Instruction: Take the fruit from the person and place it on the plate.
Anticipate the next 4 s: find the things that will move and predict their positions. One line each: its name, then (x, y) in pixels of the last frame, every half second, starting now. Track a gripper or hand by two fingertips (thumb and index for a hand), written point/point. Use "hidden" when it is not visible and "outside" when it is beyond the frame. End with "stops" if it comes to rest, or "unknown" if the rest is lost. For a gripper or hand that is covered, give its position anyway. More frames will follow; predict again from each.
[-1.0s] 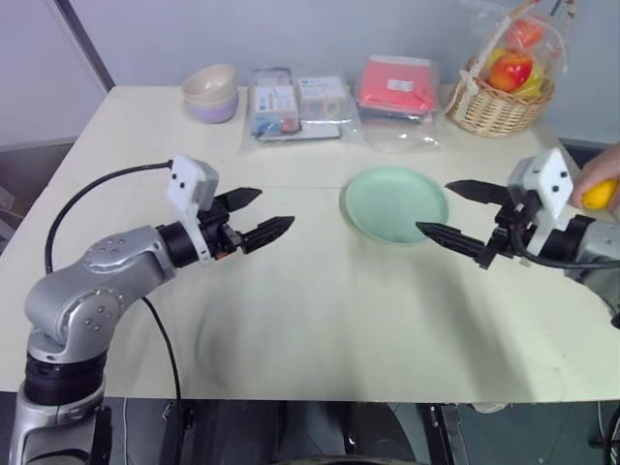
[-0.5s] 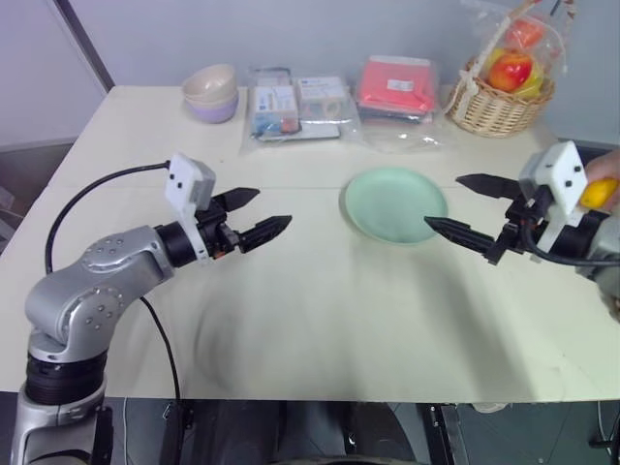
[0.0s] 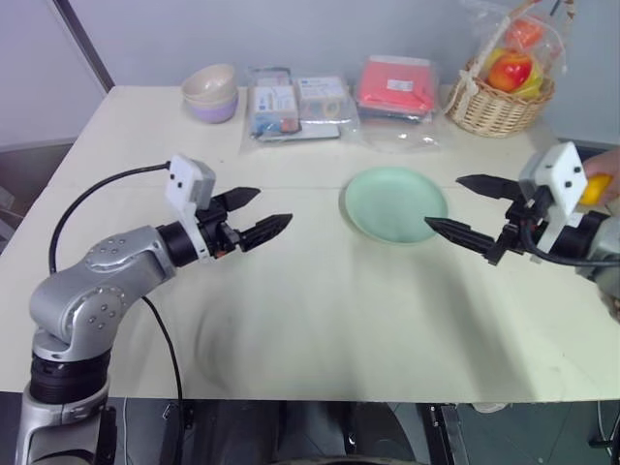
yellow mango: (595, 189) (486, 133) (304, 75) (288, 89) (286, 96) (288, 101) (318, 135) (353, 170) (387, 205)
left gripper: (261, 190)/(293, 215) (259, 187)/(291, 212) (259, 166)/(293, 185) (256, 116)/(295, 123) (263, 102)/(301, 107) (272, 107)/(305, 114) (305, 137)/(331, 149) (342, 167)/(361, 186) (380, 198)/(390, 223)
right gripper: (455, 179)/(424, 218) (461, 179)/(428, 217) (464, 177)/(430, 215) (459, 173)/(424, 212) (461, 173)/(424, 212) (467, 176)/(428, 214) (469, 191)/(429, 225) (473, 219)/(427, 246) (477, 247)/(426, 267)
human hand: (575, 189)/(601, 201) (464, 111)/(484, 134) (290, 42)/(318, 72) (273, 56)/(306, 85) (284, 50)/(307, 82) (310, 36)/(313, 72) (397, 72)/(391, 89) outside outside

